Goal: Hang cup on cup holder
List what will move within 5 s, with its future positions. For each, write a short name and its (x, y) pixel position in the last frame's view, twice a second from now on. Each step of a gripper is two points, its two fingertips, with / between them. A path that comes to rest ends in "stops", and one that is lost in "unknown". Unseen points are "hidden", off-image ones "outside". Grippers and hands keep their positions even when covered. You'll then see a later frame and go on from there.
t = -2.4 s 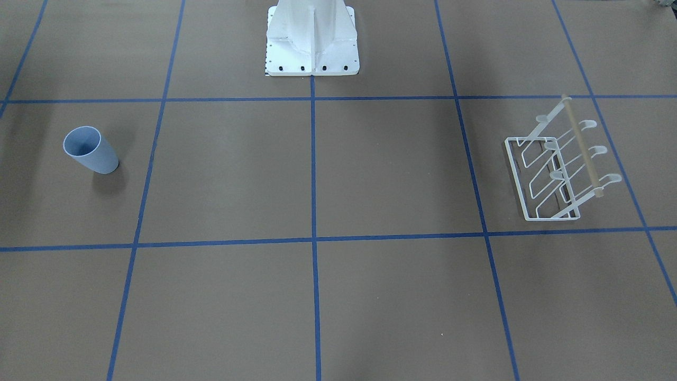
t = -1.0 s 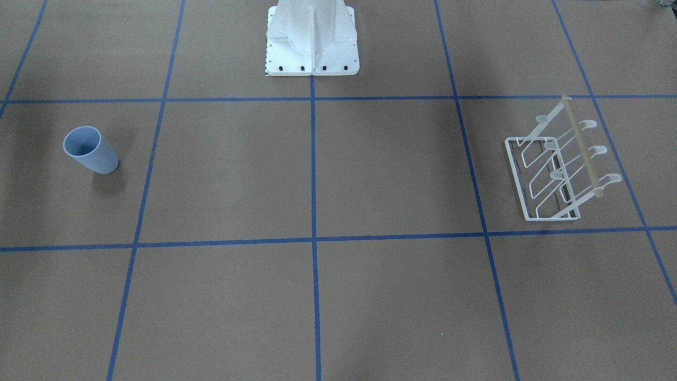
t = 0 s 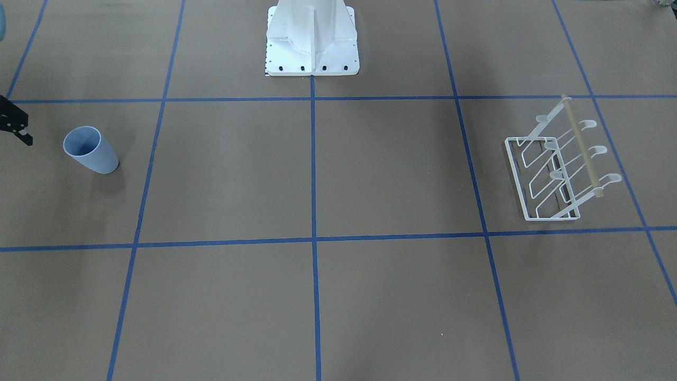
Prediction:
light blue cup: (92, 150) (92, 150) (92, 150) (95, 147) (115, 153) (146, 163) (187, 135) (230, 104) (256, 85) hidden hidden
robot's left gripper: outside outside outside outside outside outside outside (661, 131)/(624, 104) (598, 112)/(572, 78) (541, 70)/(528, 27) (468, 30)/outside
robot's right gripper: (29, 144)/outside (67, 135)/(23, 148) (80, 138)/(52, 147) (76, 147)/(69, 150) (84, 153)/(82, 154) (121, 167)/(119, 168) (164, 161)/(162, 162) (208, 125)/(207, 127) (250, 81)/(249, 83) (285, 39)/(284, 41) outside

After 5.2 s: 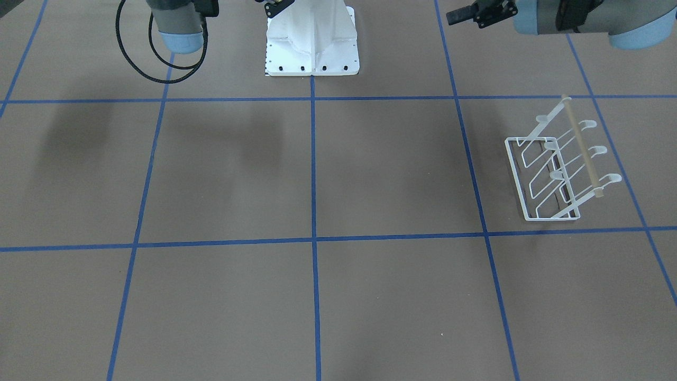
robot's left gripper: (447, 22)/outside (427, 6)/outside outside outside outside outside outside outside outside (428, 19)/outside (482, 44)/(469, 15)
robot's right gripper: outside outside outside outside outside outside outside outside/(307, 25) (262, 46)/(247, 93) (172, 128)/(145, 157) (56, 173)/(21, 193)

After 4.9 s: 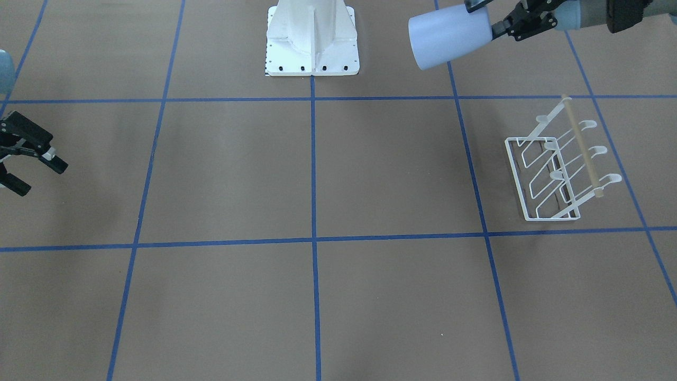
light blue cup: (450, 37) (484, 63) (518, 90) (544, 111) (567, 131) (584, 147) (580, 149) (576, 150) (572, 155) (568, 166) (563, 176)
robot's left gripper: (476, 42)/(464, 13) (515, 65)/(499, 39) (552, 91)/(532, 68) (574, 107)/(551, 88) (604, 133)/(575, 118) (621, 140)/(587, 129) (619, 134)/(581, 129) (612, 143)/(575, 138) (603, 147)/(568, 143) (599, 158)/(564, 153) (594, 170)/(560, 166)
robot's right gripper: (69, 170)/(35, 191) outside outside outside outside outside stops

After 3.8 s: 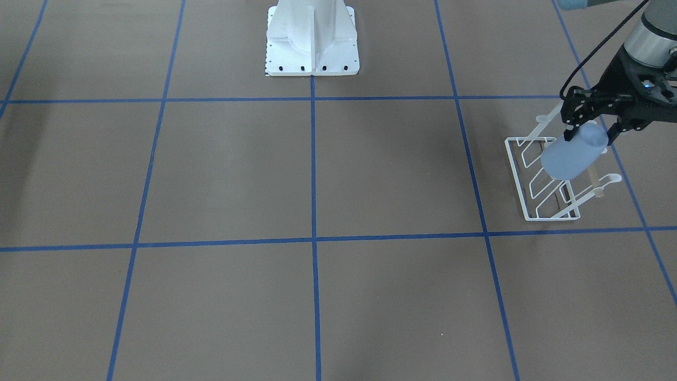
light blue cup: (573, 151) (569, 162) (565, 172) (559, 180) (552, 186) (547, 189) (545, 189) stops
robot's left gripper: (606, 146)/(570, 141) (600, 152)/(565, 148) (597, 164)/(563, 160) (585, 181)/(553, 176) (577, 186)/(546, 181) (579, 185)/(542, 180) (597, 184)/(551, 177) outside/(648, 170) outside outside outside

